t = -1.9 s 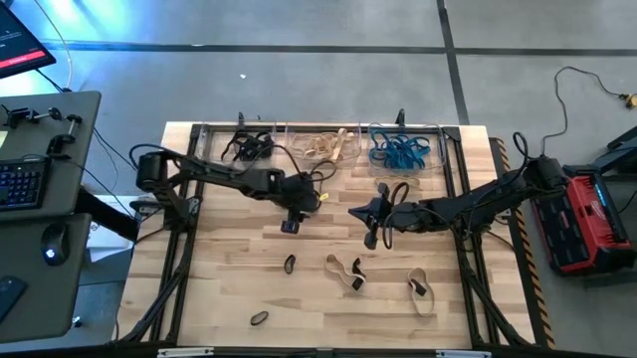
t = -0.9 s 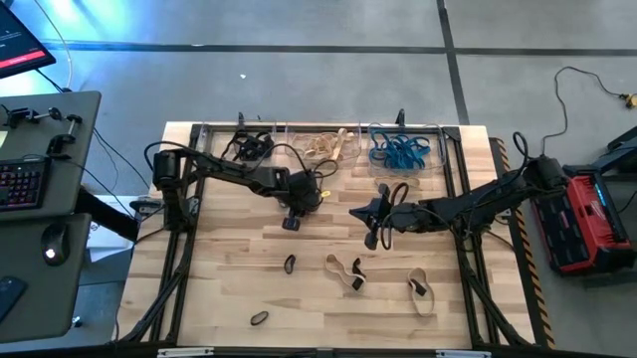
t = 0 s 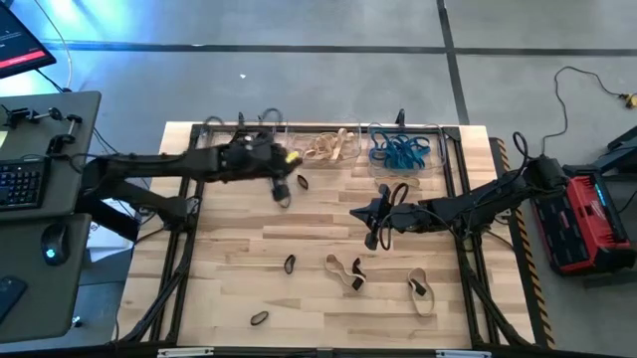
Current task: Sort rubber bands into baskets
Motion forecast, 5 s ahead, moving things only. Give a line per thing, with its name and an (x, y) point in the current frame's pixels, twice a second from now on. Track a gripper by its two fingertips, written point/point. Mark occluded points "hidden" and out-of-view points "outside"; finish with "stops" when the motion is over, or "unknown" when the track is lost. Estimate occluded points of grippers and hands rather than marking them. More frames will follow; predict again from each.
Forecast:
black rubber band: (298, 163) (265, 142) (254, 141) (246, 140) hidden hidden hidden hidden (242, 145) stops
robot's left gripper: (299, 164)/(299, 164) (253, 133)/(253, 133) (242, 126)/(242, 126) (239, 137)/(239, 137) (250, 148)/(250, 148) (251, 148)/(255, 151) (253, 141)/(258, 148) (276, 187)/(276, 197) (307, 227)/(302, 237) (324, 242)/(318, 256) (334, 254)/(325, 268)
robot's right gripper: (350, 213)/(350, 213) (350, 213)/(350, 213) (350, 212)/(350, 212) (350, 212)/(350, 212) (350, 212)/(350, 212) (350, 212)/(350, 212) (350, 212)/(350, 212) (350, 218)/(350, 218) (354, 227)/(354, 225) stops

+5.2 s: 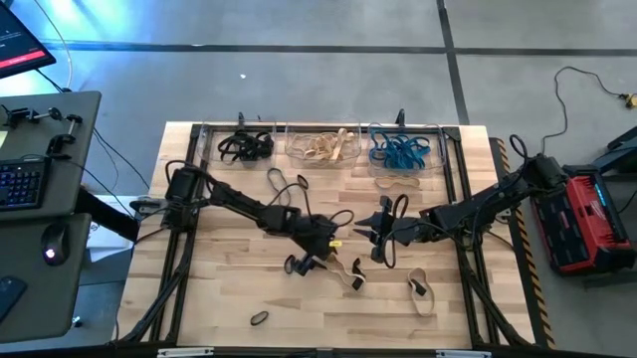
large tan rubber band: (344, 273) (342, 270) (340, 266) (328, 232) (317, 161) (317, 142) (320, 144) stops
robot's left gripper: (337, 256)/(327, 269) (336, 258)/(327, 269) (331, 259)/(331, 260) (328, 224)/(328, 225) (318, 159)/(318, 159) (319, 136)/(319, 136) (317, 143)/(317, 144) (323, 148)/(324, 158) (329, 167)/(329, 179) (318, 201)/(315, 214) (314, 208)/(312, 221)
robot's right gripper: (354, 230)/(355, 225) (354, 230)/(355, 225) (354, 230)/(355, 225) (354, 230)/(355, 225) (354, 229)/(355, 224) (354, 229)/(355, 224) (354, 226)/(355, 222) (354, 227)/(356, 222) (357, 241)/(359, 231) (393, 271)/(396, 262) (417, 293)/(422, 284)

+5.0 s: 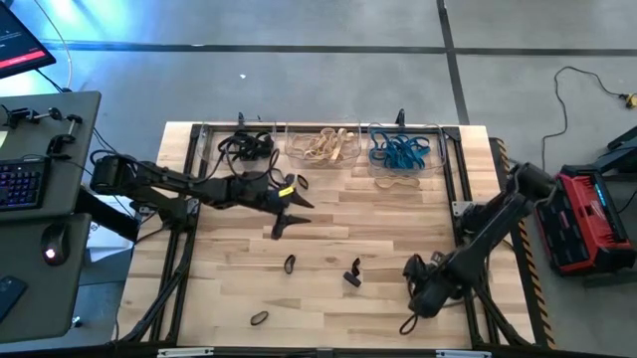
wide black rubber band: hidden hidden hidden hidden (341, 237) (328, 237) (324, 236) (324, 236) (304, 199) (288, 174) hidden
robot's left gripper: (314, 208)/(312, 221) (314, 216)/(311, 229) (314, 216)/(311, 229) (314, 221)/(311, 235) (317, 225)/(313, 239) (321, 222)/(318, 237) (325, 231)/(322, 244) (323, 233)/(323, 233) (304, 194)/(304, 194) (272, 156)/(272, 156) (251, 137)/(251, 137)
robot's right gripper: (417, 293)/(422, 284) (419, 298)/(422, 291) (431, 288)/(431, 287) (390, 252)/(390, 251) (335, 239)/(335, 239) (329, 238)/(329, 238) (326, 239)/(326, 239) (328, 239)/(328, 238) (334, 235)/(337, 224) (339, 230)/(341, 223) (334, 231)/(334, 230)

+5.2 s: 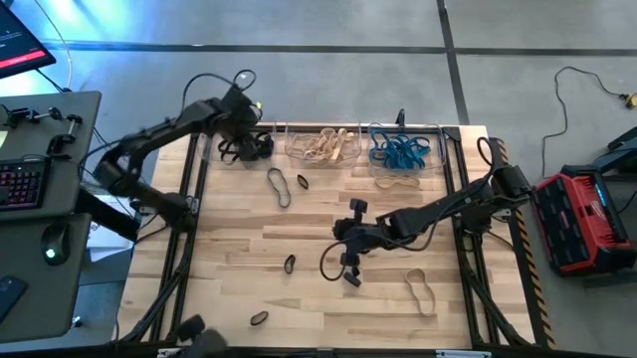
robot's left gripper: (246, 136)/(246, 136) (238, 149)/(238, 149) (243, 138)/(245, 144) (249, 162)/(250, 173) (250, 240)/(246, 252) (246, 309)/(245, 323) (245, 315)/(248, 327) (255, 315)/(258, 327) (254, 320)/(255, 323) (258, 292)/(258, 292) (274, 206)/(274, 206)

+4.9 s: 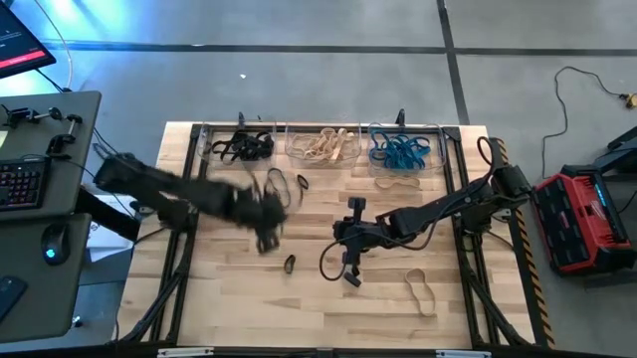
blue rubber band: (279, 188) (279, 188) (279, 188) (279, 188) (279, 188) (279, 188) (279, 188) (279, 188) hidden hidden (313, 210)
robot's left gripper: (274, 225)/(274, 225) (253, 146)/(253, 146) (240, 137)/(240, 137) (241, 144)/(243, 146) (249, 145)/(253, 153) (273, 183)/(274, 193) (283, 206)/(284, 216) (285, 202)/(286, 211) (286, 205)/(286, 209) (300, 203)/(300, 203) (317, 211)/(317, 211)
robot's right gripper: (334, 227)/(334, 227) (333, 220)/(333, 220) (334, 217)/(334, 217) (334, 217)/(334, 217) (333, 219)/(333, 219) (334, 221)/(334, 221) (334, 221)/(334, 221) (335, 220)/(335, 220) (335, 221)/(335, 221) (328, 223)/(329, 220) (321, 214)/(327, 199)

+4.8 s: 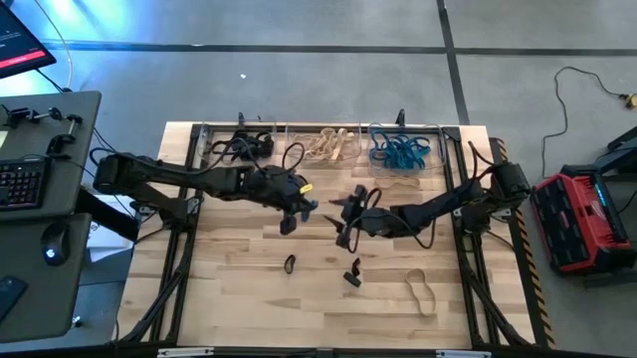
blue rubber band: (309, 210) (318, 211) (324, 208) (353, 181) (381, 151) (391, 151) stops
robot's left gripper: (314, 207)/(314, 207) (320, 213)/(320, 213) (319, 211)/(319, 216) (315, 203)/(315, 216) (310, 216)/(310, 229) (306, 223)/(305, 236) (302, 220)/(303, 233) (303, 220)/(304, 227) (306, 228)/(306, 228) stops
robot's right gripper: (324, 216)/(329, 204) (317, 213)/(320, 201) (319, 199)/(319, 198) (348, 169)/(348, 169) (393, 135)/(393, 135) (401, 136)/(401, 136) (399, 138)/(407, 132) (386, 174)/(394, 164) (369, 252)/(368, 238) (358, 268)/(356, 256) (349, 250)/(349, 249)

